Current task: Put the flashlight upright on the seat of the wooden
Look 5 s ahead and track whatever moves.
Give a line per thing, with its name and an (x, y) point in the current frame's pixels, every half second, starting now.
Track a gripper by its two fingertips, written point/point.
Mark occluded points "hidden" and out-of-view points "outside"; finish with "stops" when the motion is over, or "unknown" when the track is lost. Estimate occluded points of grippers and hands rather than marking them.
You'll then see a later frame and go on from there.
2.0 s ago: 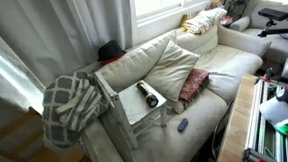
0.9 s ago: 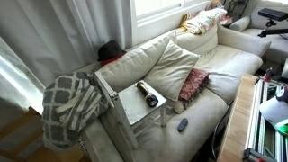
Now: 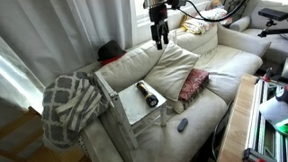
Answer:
gripper: (166, 44)/(161, 50) (162, 45)/(157, 51) (160, 53)/(151, 58) (152, 69)/(141, 73) (151, 70)/(140, 75) (150, 71)/(140, 75) (152, 78)/(142, 83) (153, 83)/(144, 89) (150, 84)/(140, 89) (148, 86)/(138, 91) (146, 88)/(140, 91)

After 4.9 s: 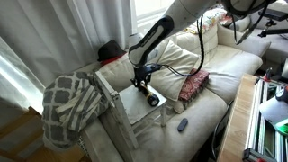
black and yellow flashlight: (148, 94) (148, 94) (143, 93) (140, 92) (138, 90) (139, 88) (138, 88) (133, 88) (132, 87) (134, 86) (136, 86)
gripper: (146, 88)/(140, 91) (146, 88)/(140, 91) (139, 88)/(134, 91) (132, 86)/(129, 89) (130, 83)/(128, 86) (130, 84)/(130, 86) (126, 83)/(127, 86) (122, 82)/(123, 85) (122, 82)/(124, 85) (127, 80)/(129, 82) (129, 80)/(133, 83)

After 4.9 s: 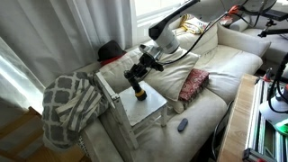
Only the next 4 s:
gripper: (129, 80)/(132, 82) (131, 82)/(135, 84) (129, 81)/(134, 84) (130, 81)/(134, 84) (133, 80)/(138, 83) (137, 82)/(146, 87) (139, 76)/(148, 81) (145, 56)/(152, 60) (154, 41)/(163, 42)

